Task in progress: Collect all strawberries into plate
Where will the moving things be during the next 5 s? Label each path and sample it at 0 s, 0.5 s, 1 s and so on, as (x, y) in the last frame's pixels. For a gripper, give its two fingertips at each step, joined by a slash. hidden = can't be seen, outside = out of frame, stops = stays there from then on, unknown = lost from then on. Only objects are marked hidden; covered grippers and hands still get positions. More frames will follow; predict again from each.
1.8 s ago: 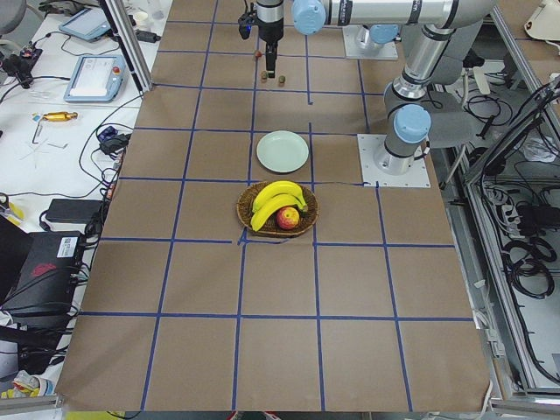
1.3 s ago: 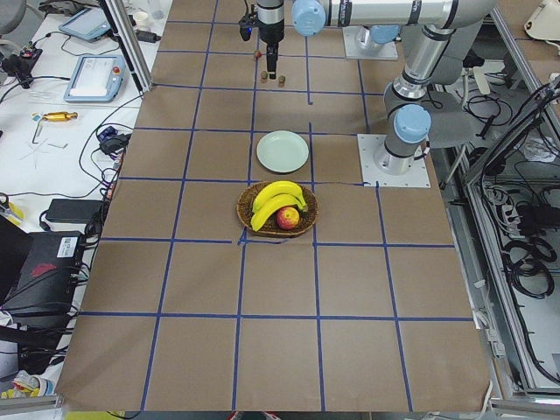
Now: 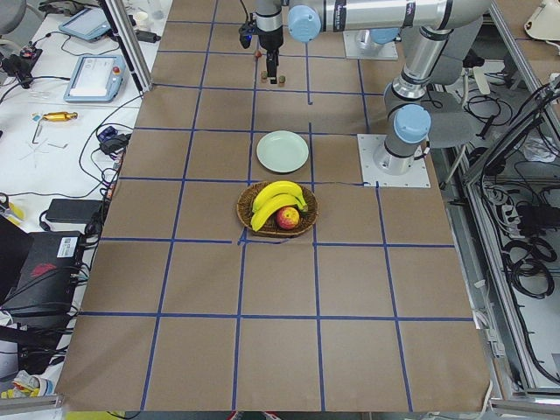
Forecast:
robot's right gripper: (274, 1)/outside (274, 3)/outside (266, 17)/(265, 6) (263, 37)/(259, 26) (266, 51)/(261, 41) (265, 57)/(261, 47) (264, 59)/(259, 49) (263, 60)/(259, 51) (262, 58)/(260, 54) (258, 50)/(256, 47) (252, 34)/(251, 30)

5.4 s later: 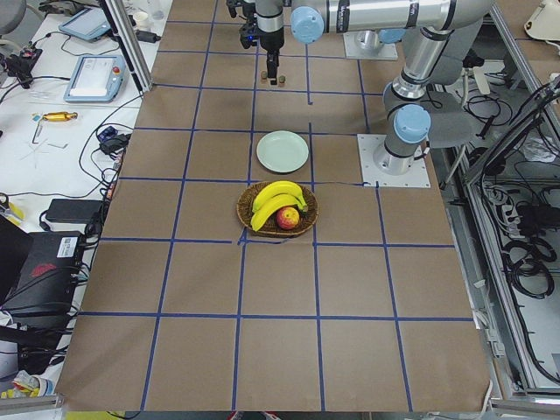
small red strawberry: hidden (261, 71) (264, 80) (267, 90) (269, 96) stops
robot's right gripper: (254, 45)/(253, 42) (262, 74)/(261, 71) (267, 89)/(266, 86) (270, 95)/(269, 92) (274, 98)/(271, 91) (268, 86)/(264, 73) (255, 61)/(252, 48) (261, 67)/(258, 54) (266, 74)/(264, 62) (264, 80)/(262, 69) (265, 81)/(262, 71)

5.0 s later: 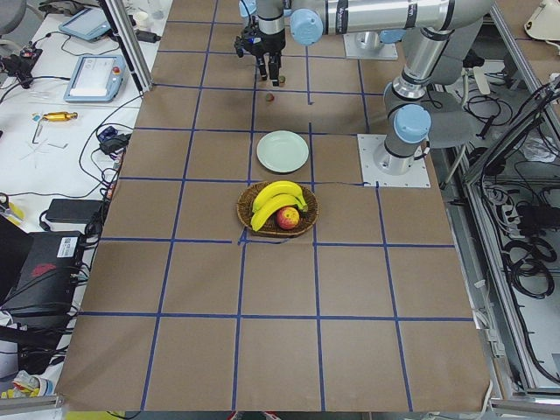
small red strawberry: (264, 75) (264, 75) hidden hidden hidden hidden (281, 102) stops
robot's right gripper: (265, 81)/(263, 71) (264, 79)/(264, 74) (258, 69)/(257, 64) (259, 67)/(257, 62) (271, 83)/(269, 78) (278, 98)/(276, 93) (280, 102)/(278, 96) (281, 104)/(278, 96) (278, 95)/(274, 82) (278, 72)/(272, 59) (286, 74)/(279, 62)

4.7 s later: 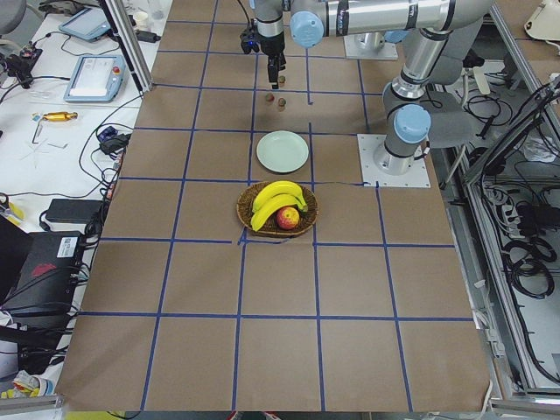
small red strawberry: (282, 80) (282, 80) (282, 80) (282, 79) (282, 79) hidden hidden hidden (279, 93) (278, 97) (277, 99)
robot's right gripper: (283, 70)/(275, 58) (287, 77)/(279, 66) (289, 84)/(282, 73) (289, 86)/(282, 76) (286, 83)/(284, 79) (278, 77)/(276, 75) (272, 75)/(270, 73) (278, 84)/(276, 81) (284, 95)/(283, 93) (285, 99)/(283, 97) (286, 100)/(282, 95)

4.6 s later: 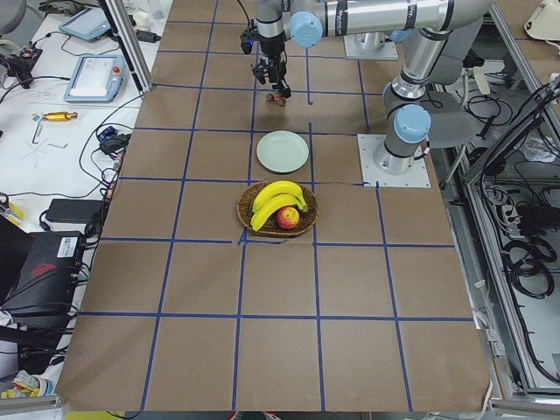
robot's left gripper: (276, 90)/(278, 73) (276, 90)/(278, 73) (276, 90)/(278, 73) (276, 90)/(278, 73) (274, 91)/(276, 75) (269, 91)/(269, 75) (266, 95)/(265, 79) (265, 98)/(264, 81) (264, 99)/(265, 83) (265, 103)/(267, 86) (267, 104)/(269, 89)
robot's right gripper: (285, 99)/(284, 97) (286, 101)/(281, 94) (285, 92)/(278, 82) (283, 68)/(276, 56) (271, 27)/(268, 15) (268, 5)/outside stops

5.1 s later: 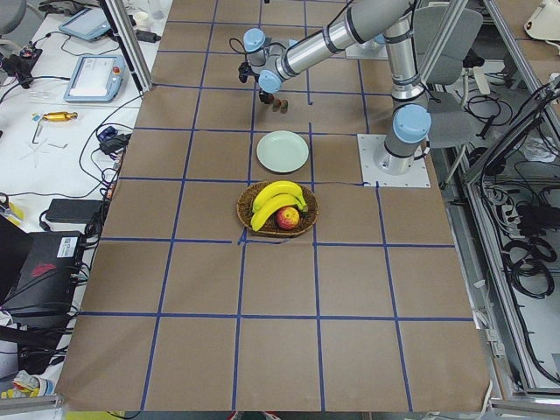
small red strawberry: (270, 97) (269, 97) (269, 96) (268, 103) (266, 116) (264, 130) (266, 141) (272, 148) (277, 155) (281, 160) (281, 160)
robot's left gripper: (268, 104)/(270, 90) (271, 104)/(273, 92) (273, 101)/(274, 95) (269, 96)/(270, 91) (264, 92)/(264, 87) (261, 121)/(262, 115) (272, 150)/(273, 144) (281, 154)/(282, 148) (274, 151)/(278, 135) (265, 122)/(267, 105) (267, 106)/(266, 88)

